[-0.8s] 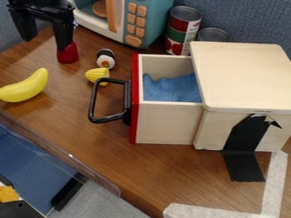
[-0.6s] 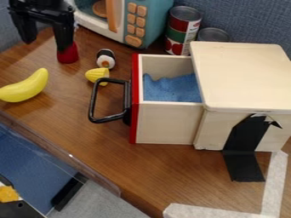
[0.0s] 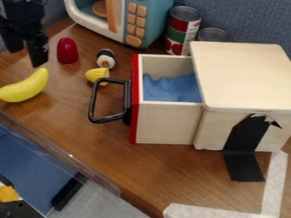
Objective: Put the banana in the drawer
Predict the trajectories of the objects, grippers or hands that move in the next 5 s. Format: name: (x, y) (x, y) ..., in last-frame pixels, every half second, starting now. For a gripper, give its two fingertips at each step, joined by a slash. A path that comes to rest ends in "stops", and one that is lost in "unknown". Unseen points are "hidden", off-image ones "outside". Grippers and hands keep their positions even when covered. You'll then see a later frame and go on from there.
yellow toy banana: (24, 88) (24, 88) (25, 90) (25, 90) (26, 90) (40, 69) (76, 62) (112, 54) (134, 63) (148, 70) (158, 70)
black robot gripper: (15, 51)/(40, 65) (1, 71)/(18, 89) (8, 80)/(24, 99) (16, 89)/(28, 106) (19, 91)/(30, 106) (37, 72)/(50, 85) (71, 66)/(87, 77) (105, 60)/(124, 70) (126, 70)/(148, 78) (139, 80)/(163, 86) (148, 82)/(173, 86)

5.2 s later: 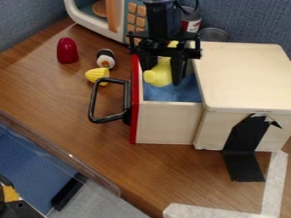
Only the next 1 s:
yellow toy banana: (162, 68) (163, 85) (160, 89)
black robot gripper: (151, 81)/(177, 84) (139, 73)/(173, 75) (103, 57)/(136, 64)

